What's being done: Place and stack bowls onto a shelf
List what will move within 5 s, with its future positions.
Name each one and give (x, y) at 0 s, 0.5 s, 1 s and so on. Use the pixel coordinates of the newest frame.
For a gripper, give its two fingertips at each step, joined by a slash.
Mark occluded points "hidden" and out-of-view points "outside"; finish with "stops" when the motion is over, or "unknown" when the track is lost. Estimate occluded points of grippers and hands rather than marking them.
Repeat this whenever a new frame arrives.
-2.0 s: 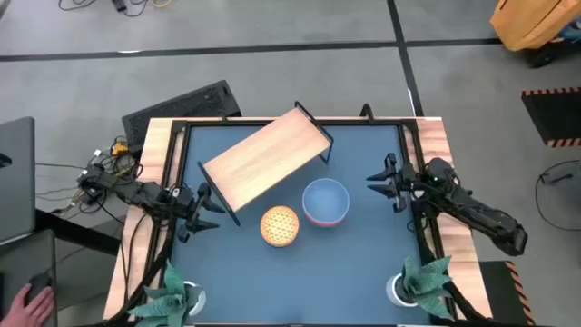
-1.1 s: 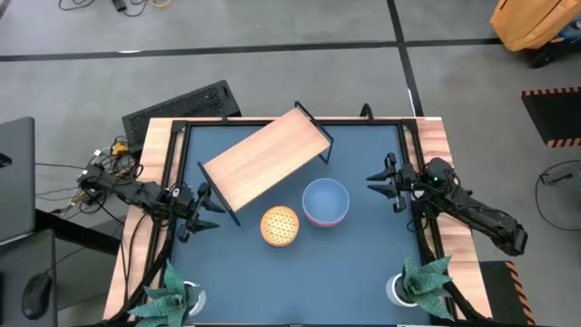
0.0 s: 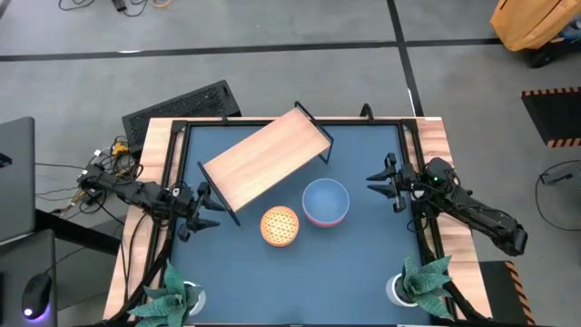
wooden shelf with black frame: (266, 161) (266, 161) (257, 158) (266, 163) (261, 170) (258, 177) (255, 177) (251, 175) (258, 168) stops
robot's left gripper: (225, 212)/(219, 225) (226, 206)/(222, 214) (213, 177)/(205, 180) (224, 202)/(228, 203) (217, 210)/(222, 210) (215, 215)/(219, 214) (208, 208)/(213, 206) (201, 206)/(207, 204) (209, 192)/(212, 193) (205, 196)/(212, 198) (203, 202)/(204, 199)
robot's right gripper: (369, 186)/(367, 179) (369, 186)/(367, 179) (368, 185)/(367, 177) (368, 185)/(367, 177) (368, 185)/(367, 177) (368, 185)/(367, 177) (368, 183)/(367, 175) (368, 181)/(367, 174) (368, 181)/(367, 173) (368, 181)/(367, 173) (369, 173)/(368, 169)

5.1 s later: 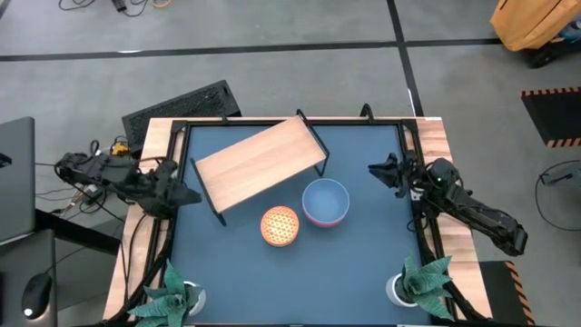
robot's left gripper: (204, 199)/(201, 195) (244, 212)/(242, 214) (254, 208)/(262, 219) (266, 214)/(267, 216) (276, 215)/(277, 222) (270, 208)/(273, 223) (282, 207)/(285, 222) (285, 201)/(287, 216) (286, 203)/(286, 217) (285, 210)/(285, 214) (285, 211)/(285, 212)
robot's right gripper: (371, 169)/(369, 165) (382, 160)/(378, 158) (373, 164)/(371, 162) (374, 162)/(374, 159) (373, 160)/(375, 155) (357, 174)/(362, 165) (358, 176)/(363, 167) (359, 177)/(364, 168) (358, 182)/(362, 172) stops

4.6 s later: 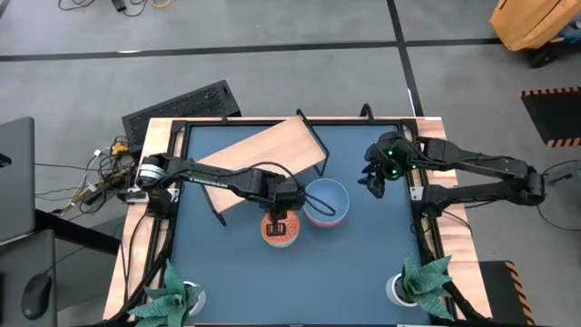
red patterned bowl: (281, 225) (283, 225) (287, 224) (280, 215) (254, 187) (232, 175) (227, 173) stops
robot's left gripper: (284, 212)/(284, 214) (285, 210)/(285, 211) (286, 208)/(286, 208) (282, 201)/(282, 201) (245, 162)/(245, 162) (220, 163)/(220, 163) (214, 162)/(214, 162) (213, 162)/(215, 163) (208, 152)/(218, 158) (250, 157)/(256, 166) (272, 220)/(278, 232)

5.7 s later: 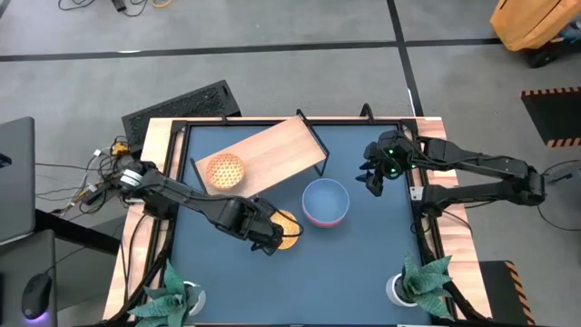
yellow patterned bowl: (281, 229) (281, 229) (281, 229) (281, 229) (281, 229) (281, 229) (281, 229) (282, 224) (282, 214) (251, 161) (246, 157)
robot's left gripper: (260, 222)/(268, 231) (259, 228)/(266, 235) (269, 232)/(272, 237) (277, 247)/(275, 259) (281, 239)/(279, 254) (282, 240)/(281, 251) (282, 245)/(281, 248) (283, 243)/(283, 243) (281, 237)/(281, 237) (267, 181)/(267, 181) (262, 177)/(262, 177)

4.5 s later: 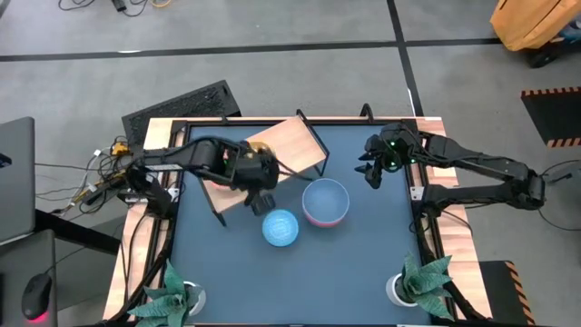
yellow patterned bowl: (251, 161) (246, 157) (239, 155) (227, 156) (215, 157) hidden hidden hidden hidden hidden hidden
robot's left gripper: (267, 181)/(267, 181) (262, 177)/(262, 177) (258, 186)/(258, 186) (220, 136)/(220, 136) (228, 175)/(228, 175) (232, 185)/(232, 185) (231, 179)/(231, 179) (229, 180)/(229, 180) (231, 180)/(231, 180) (231, 185)/(231, 185) (231, 186)/(231, 186)

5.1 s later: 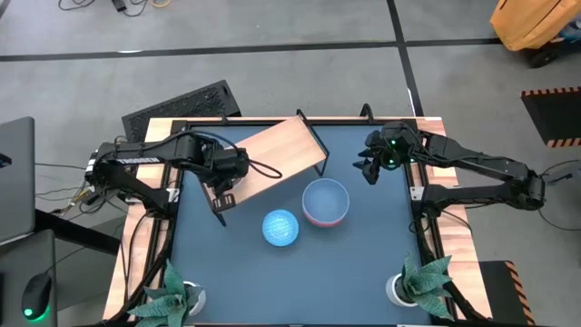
robot's left gripper: (231, 186)/(231, 186) (233, 187)/(233, 187) (232, 187)/(232, 189) (233, 180)/(235, 189) (257, 179)/(258, 189) (280, 219)/(277, 229) (286, 238)/(284, 247) (281, 240)/(278, 249) stops

